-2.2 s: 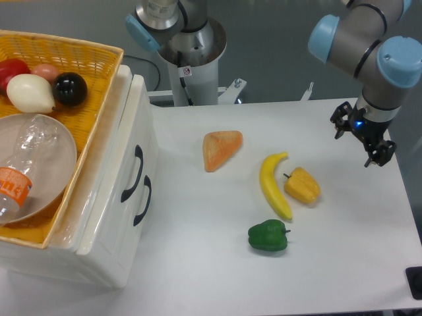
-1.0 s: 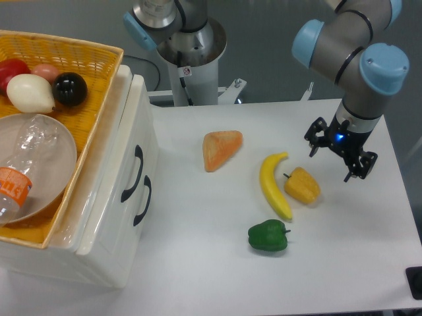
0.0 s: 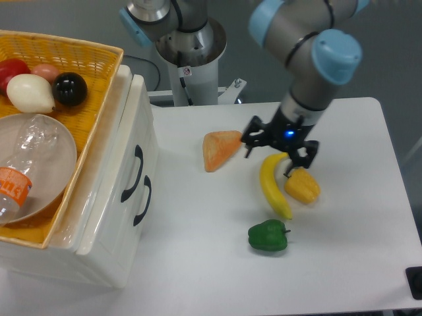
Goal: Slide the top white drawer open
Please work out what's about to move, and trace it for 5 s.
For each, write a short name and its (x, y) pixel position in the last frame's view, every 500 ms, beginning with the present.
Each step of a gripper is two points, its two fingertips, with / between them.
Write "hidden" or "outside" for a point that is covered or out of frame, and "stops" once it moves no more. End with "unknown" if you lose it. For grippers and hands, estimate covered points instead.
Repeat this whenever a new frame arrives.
gripper: (287, 170)/(250, 155) (239, 172)/(202, 157) (218, 177)/(179, 164) (194, 185)/(156, 172) (184, 186)/(146, 173) (178, 187)/(140, 173) (174, 189)/(137, 175) (174, 189)/(137, 176) (172, 189)/(137, 176) (167, 188)/(135, 176) (161, 187)/(134, 177)

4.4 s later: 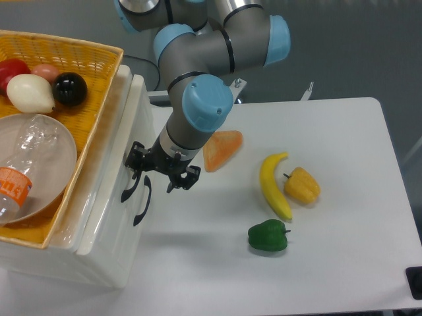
white drawer with black handle: (74, 167) (74, 167) (75, 168) (75, 168) (76, 168) (77, 169) (78, 169) (79, 169) (80, 170) (83, 171) (87, 171)
gripper: (169, 189)/(137, 176) (161, 187)/(134, 177) (159, 187)/(135, 177) (157, 186)/(136, 178) (155, 186)/(138, 179) (154, 185)/(139, 179) (153, 185)/(139, 179) (151, 185)/(139, 180) (152, 185)/(140, 180) (154, 186)/(144, 182) (157, 186)/(148, 182)

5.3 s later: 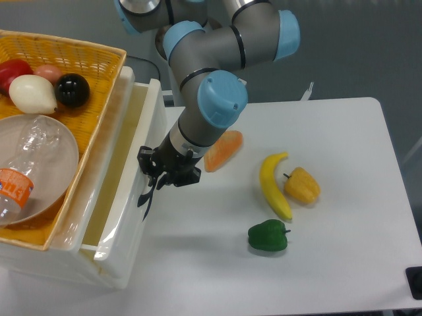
white drawer with black handle: (90, 172) (98, 172) (106, 173) (114, 174) (124, 174) (134, 174) (140, 176) (144, 178) stops
gripper: (160, 187)/(150, 183) (167, 187)/(158, 183) (175, 188)/(165, 184) (182, 188)/(172, 185) (193, 188)/(183, 185) (202, 188)/(192, 185) (209, 190)/(199, 187) (211, 193)/(202, 190) (215, 193)/(206, 190) (221, 194)/(203, 189) (227, 194)/(209, 188)

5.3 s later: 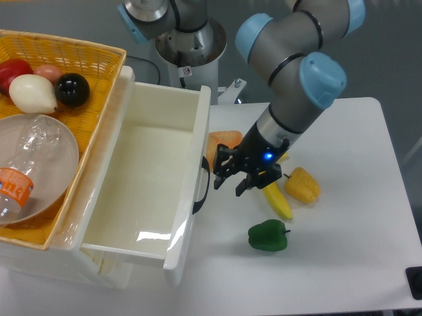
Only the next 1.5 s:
gripper: (236, 193)/(215, 186) (269, 190)/(235, 176) (296, 189)/(257, 172) (337, 186)/(301, 167)

